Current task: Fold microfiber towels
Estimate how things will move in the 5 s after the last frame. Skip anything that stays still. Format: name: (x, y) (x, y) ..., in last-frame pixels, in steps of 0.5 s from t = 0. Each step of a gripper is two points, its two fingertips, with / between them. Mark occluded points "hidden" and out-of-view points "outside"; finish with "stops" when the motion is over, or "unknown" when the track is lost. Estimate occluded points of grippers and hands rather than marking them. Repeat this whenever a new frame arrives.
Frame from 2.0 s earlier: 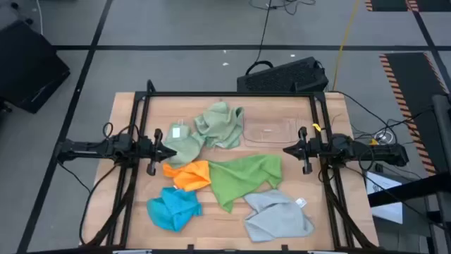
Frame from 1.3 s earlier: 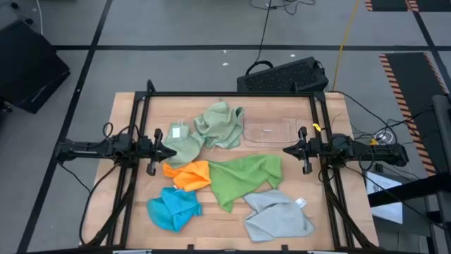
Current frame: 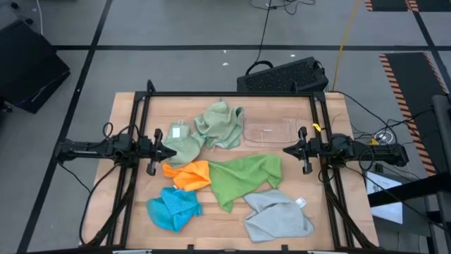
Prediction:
robot's left gripper: (177, 154)/(177, 155) (177, 154)/(177, 155) (177, 154)/(177, 155) (177, 154)/(177, 155) (177, 154)/(177, 155) (176, 150)/(175, 152) (168, 143)/(168, 145) (181, 153)/(181, 155) (197, 173)/(196, 174) (213, 187)/(213, 192) (227, 193)/(227, 201)
robot's right gripper: (281, 152)/(281, 152) (281, 152)/(281, 152) (283, 150)/(283, 150) (285, 142)/(285, 142) (277, 135)/(277, 135) (270, 135)/(270, 135) (261, 141)/(261, 141) (256, 150)/(256, 150) (260, 175)/(260, 173) (271, 191)/(272, 185) (273, 185)/(274, 180)

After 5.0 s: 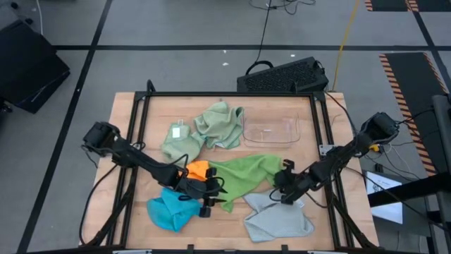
bright green microfiber towel: (242, 177) (240, 178) (237, 179) (235, 180) (232, 181) (232, 182) (231, 184) (229, 188) (226, 193) (230, 185) (232, 180)
robot's left gripper: (227, 193)/(227, 201) (235, 188)/(234, 197) (237, 183)/(237, 191) (242, 168)/(243, 176) (238, 170)/(238, 170) (232, 165)/(232, 165) (233, 164)/(233, 164) (230, 177)/(230, 177) (218, 202)/(218, 203) (217, 165)/(217, 165) (217, 158)/(217, 159)
robot's right gripper: (273, 185)/(274, 180) (263, 190)/(263, 189) (246, 179)/(246, 179) (244, 175)/(244, 175) (250, 180)/(250, 175) (251, 193)/(252, 184) (243, 184)/(247, 176) (248, 180)/(248, 179) (260, 196)/(260, 196) (263, 164)/(263, 164) (250, 155)/(250, 154)

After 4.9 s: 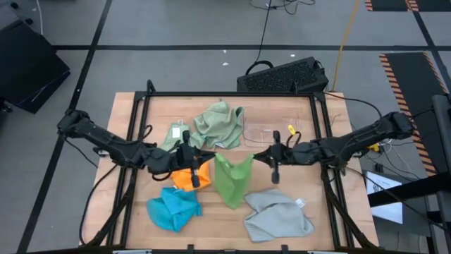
bright green microfiber towel: (233, 179) (228, 181) (236, 189) (233, 193) stops
robot's left gripper: (217, 153)/(217, 153) (212, 168)/(212, 168) (206, 175)/(207, 175) (208, 183)/(208, 184) (210, 202)/(210, 203) (218, 203)/(218, 207) (226, 203)/(226, 214) (225, 198)/(225, 199) (221, 194)/(221, 195) (221, 197)/(222, 200) (228, 194)/(229, 203)
robot's right gripper: (252, 156)/(252, 156) (251, 164)/(251, 164) (256, 178)/(256, 178) (248, 183)/(248, 183) (253, 195)/(253, 195) (250, 198)/(250, 198) (250, 198)/(250, 198) (251, 196)/(251, 196) (254, 198)/(254, 195) (257, 202)/(258, 197) (260, 207)/(261, 202)

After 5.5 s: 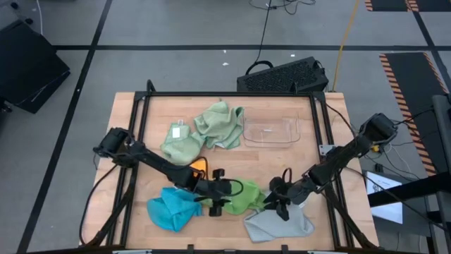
bright green microfiber towel: (233, 195) (233, 195) (234, 195) (236, 196) (239, 196) (242, 197) (237, 183) (242, 167) (248, 185) (252, 195) (251, 195)
robot's left gripper: (231, 193)/(230, 201) (228, 194)/(226, 200) (227, 197)/(226, 197) (225, 194)/(225, 194) (225, 193)/(225, 193) (224, 184)/(224, 184) (227, 158)/(227, 158) (224, 160)/(224, 160) (227, 193)/(227, 193) (236, 200)/(236, 200) (237, 198)/(237, 198)
robot's right gripper: (264, 208)/(264, 203) (261, 203)/(262, 198) (258, 204)/(259, 197) (251, 205)/(253, 199) (251, 201)/(251, 201) (259, 201)/(259, 201) (258, 182)/(258, 182) (262, 152)/(262, 152) (270, 188)/(270, 186) (269, 190)/(269, 182) (264, 184)/(264, 176)

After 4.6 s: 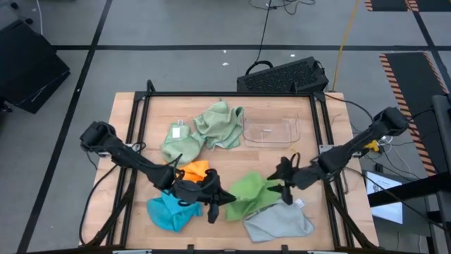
bright green microfiber towel: (252, 195) (251, 195) (251, 195) (251, 192) (250, 187) (248, 178) (243, 164) (245, 192) (245, 192) (244, 187) (243, 183)
robot's left gripper: (236, 199)/(236, 199) (237, 197)/(237, 197) (238, 195)/(238, 195) (233, 189)/(233, 189) (232, 187)/(232, 188) (218, 151)/(218, 151) (210, 181)/(210, 181) (211, 221)/(211, 221) (215, 210)/(215, 210) (217, 182)/(217, 183) (215, 166)/(215, 166)
robot's right gripper: (266, 188)/(267, 179) (263, 183)/(263, 177) (261, 184)/(261, 183) (264, 185)/(264, 183) (266, 183)/(266, 183) (280, 153)/(280, 152) (282, 167)/(282, 167) (290, 217)/(290, 217) (282, 207)/(282, 207) (275, 181)/(275, 181) (271, 168)/(271, 168)

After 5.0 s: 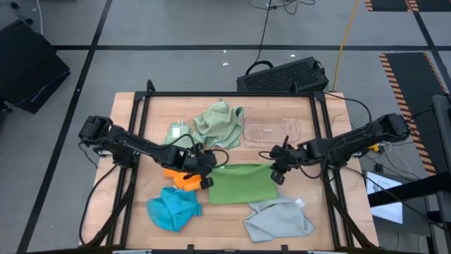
robot's left gripper: (215, 166)/(215, 166) (214, 161)/(216, 166) (212, 187)/(214, 191) (213, 199)/(215, 203) (218, 209)/(219, 212) (217, 204)/(218, 208) (216, 191)/(218, 199) (216, 181)/(215, 190) (211, 199)/(211, 208) (201, 218)/(200, 225) (199, 211)/(198, 218)
robot's right gripper: (271, 168)/(271, 168) (271, 169)/(272, 167) (273, 181)/(274, 179) (271, 188)/(271, 188) (278, 194)/(278, 194) (280, 186)/(280, 186) (276, 176)/(276, 175) (262, 161)/(262, 161) (246, 184)/(247, 182) (222, 211)/(222, 207) (214, 212)/(215, 205)

